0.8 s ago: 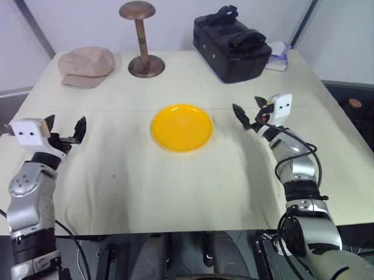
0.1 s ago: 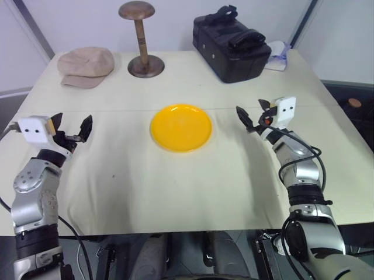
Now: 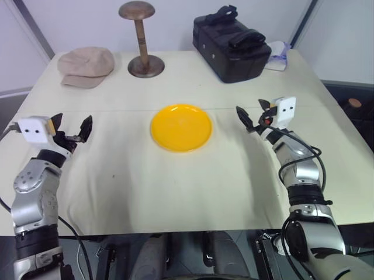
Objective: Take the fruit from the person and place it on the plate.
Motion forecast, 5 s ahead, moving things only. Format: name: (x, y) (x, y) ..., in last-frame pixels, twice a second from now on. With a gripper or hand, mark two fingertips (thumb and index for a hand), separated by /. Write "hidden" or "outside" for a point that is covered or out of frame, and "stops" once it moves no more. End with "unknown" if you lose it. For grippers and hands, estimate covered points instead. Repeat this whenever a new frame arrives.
yellow banana: hidden hidden (295, 32) (261, 49) (227, 66) (229, 60) (236, 57) (217, 69) (204, 91) (191, 113) (183, 120)
left gripper: (62, 113)/(91, 115) (64, 116)/(92, 118) (65, 116)/(93, 118) (85, 106)/(108, 117) (105, 97)/(123, 116) (122, 89)/(136, 109) (121, 97)/(135, 116) (117, 100)/(133, 119) (111, 104)/(129, 121) (105, 108)/(125, 122) (88, 104)/(112, 116)
right gripper: (237, 106)/(258, 99) (237, 106)/(259, 99) (238, 105)/(260, 98) (241, 107)/(263, 99) (244, 108)/(266, 101) (236, 83)/(253, 75) (220, 75)/(237, 69) (210, 87)/(219, 82) (201, 97)/(212, 87) (193, 107)/(206, 92) (203, 103)/(219, 86)
human hand: outside outside (313, 12)/(296, 9) (275, 31)/(259, 26) (238, 50)/(221, 43) (240, 43)/(223, 36) (248, 41)/(230, 33) (253, 27)/(228, 12) outside outside outside

